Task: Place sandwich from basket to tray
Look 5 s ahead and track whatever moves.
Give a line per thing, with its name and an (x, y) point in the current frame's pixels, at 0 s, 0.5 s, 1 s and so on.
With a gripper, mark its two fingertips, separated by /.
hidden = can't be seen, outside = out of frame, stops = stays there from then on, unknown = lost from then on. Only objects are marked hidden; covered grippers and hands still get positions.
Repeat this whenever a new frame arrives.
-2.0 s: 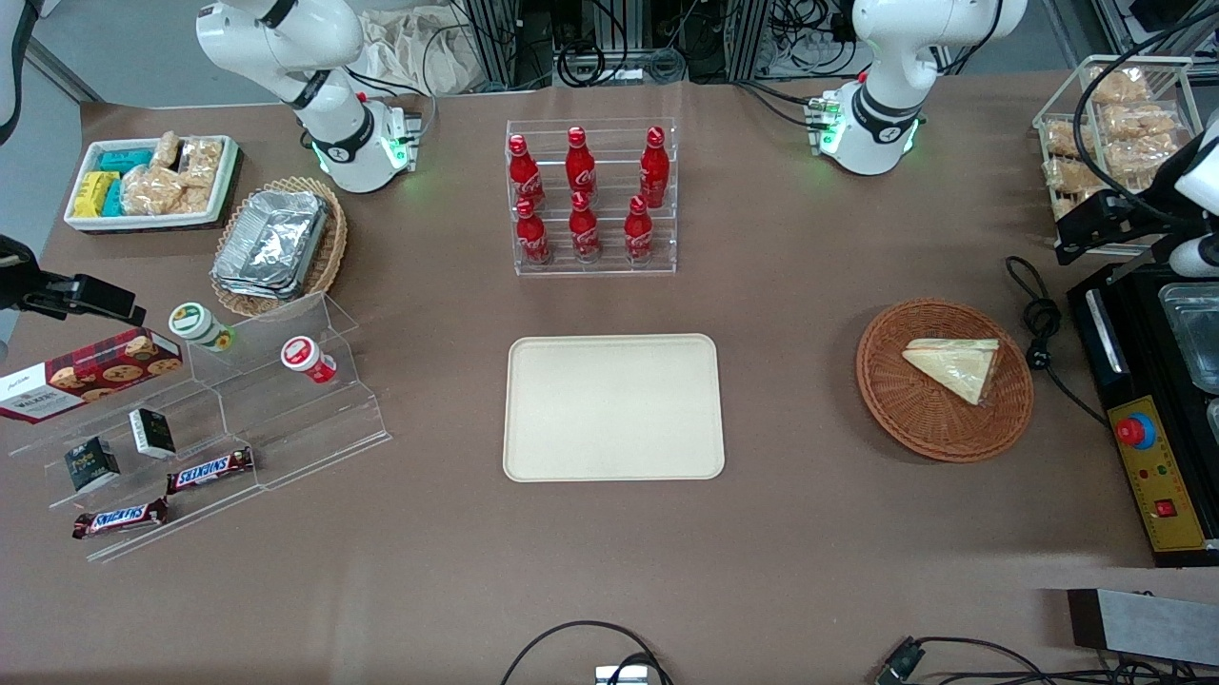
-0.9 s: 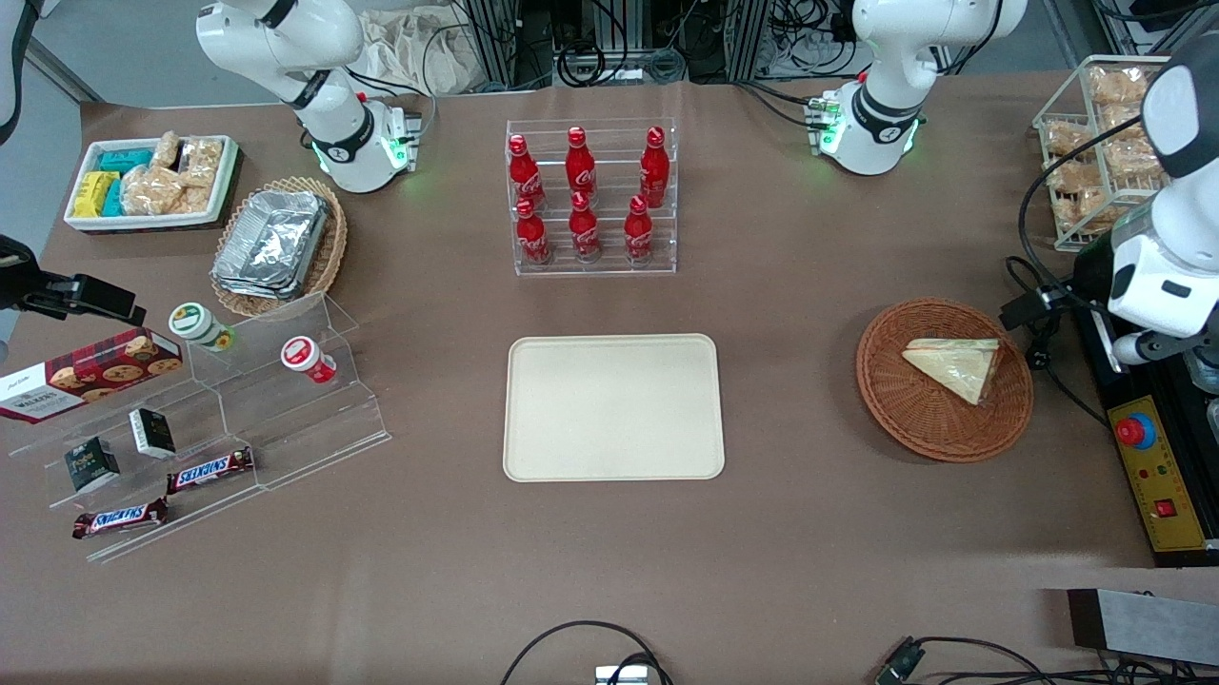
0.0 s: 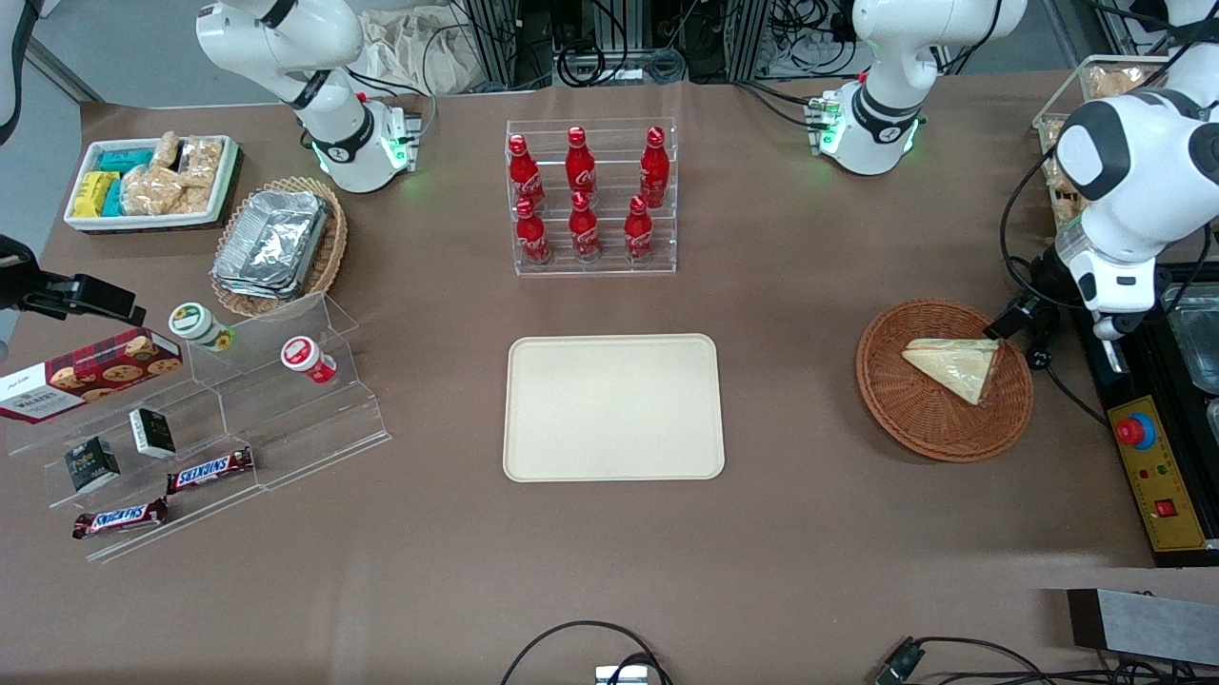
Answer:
wrapped triangular sandwich: (958, 365) (958, 365) (958, 365) (960, 363) (959, 362) (945, 365) (930, 365) (913, 354) (853, 361) (779, 374) (721, 378)
gripper: (990, 334)/(1020, 299) (982, 340)/(1009, 306) (972, 357)/(998, 324) (968, 363)/(993, 329) (964, 364)/(981, 339) (962, 362)/(969, 353) (934, 362)/(940, 356) (924, 351)/(933, 347) (864, 355)/(874, 353) (781, 361)/(792, 359) (718, 366)/(728, 364)

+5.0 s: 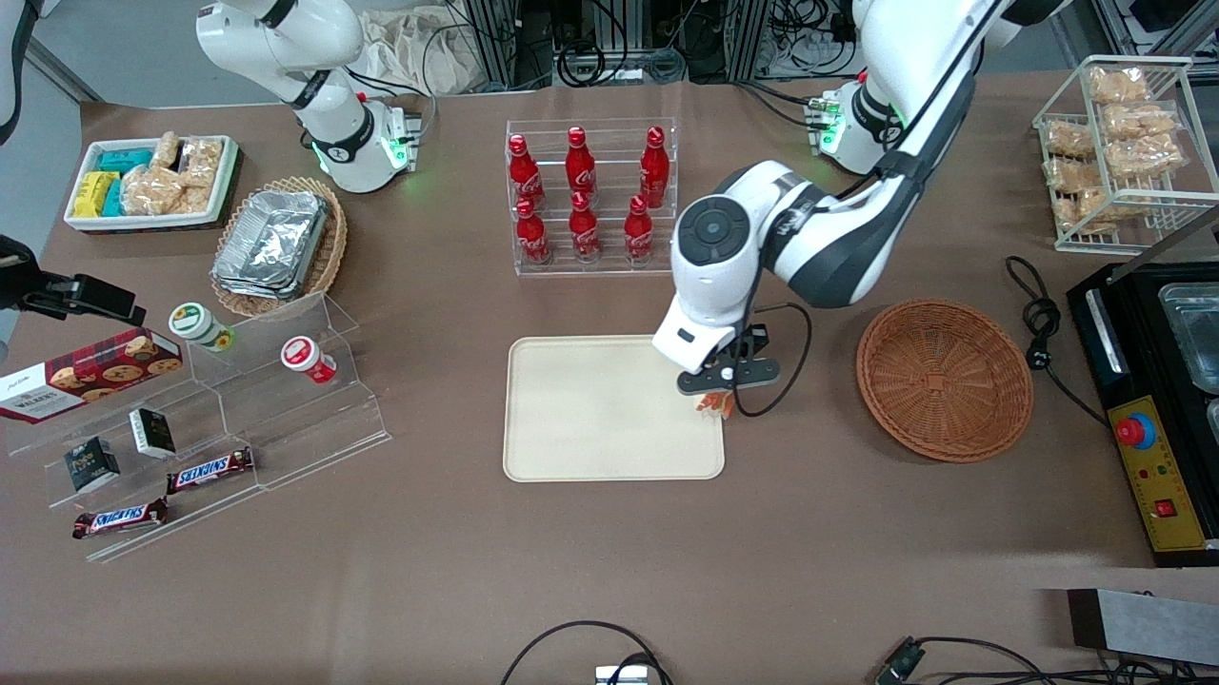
wrapped triangular sandwich: (716, 379) (690, 377) (679, 380) (673, 384) (672, 386) (672, 388) (672, 388) hidden (672, 388) stops
gripper: (715, 366)/(725, 365) (691, 366)/(700, 365) (678, 375)/(687, 374) (671, 381)/(680, 380) (670, 384)/(679, 383) (659, 385)/(689, 382) (647, 393)/(698, 387) (672, 406)/(728, 395) (800, 415)/(868, 394) (901, 411)/(974, 389) (932, 398)/(1009, 381)

